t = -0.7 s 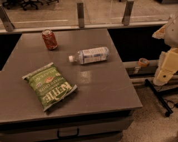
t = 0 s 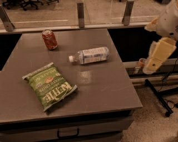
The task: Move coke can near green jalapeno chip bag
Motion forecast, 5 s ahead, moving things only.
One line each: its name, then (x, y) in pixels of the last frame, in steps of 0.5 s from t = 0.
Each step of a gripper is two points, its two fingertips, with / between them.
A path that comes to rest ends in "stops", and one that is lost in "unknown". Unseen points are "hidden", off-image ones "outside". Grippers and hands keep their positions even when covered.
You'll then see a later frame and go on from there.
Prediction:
robot gripper: (147, 72)/(145, 28) (123, 49)/(128, 13) (106, 41)/(114, 11) (93, 39)/(103, 15) (81, 39)/(93, 17) (70, 39)/(83, 19) (61, 42)/(74, 23) (54, 46)/(66, 26) (47, 46)/(57, 27) (43, 46)/(51, 30) (44, 45)/(50, 33)

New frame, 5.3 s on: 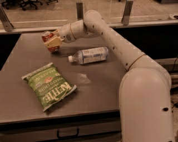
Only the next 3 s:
red coke can: (51, 41) (51, 44) (51, 49) (51, 54) (52, 58) (54, 59) (55, 59)
robot gripper: (45, 45)/(51, 33) (46, 48)/(52, 35) (45, 52)/(52, 39) (45, 57)/(52, 43) (46, 62)/(52, 47) (51, 66)/(55, 43) (59, 64)/(66, 36)

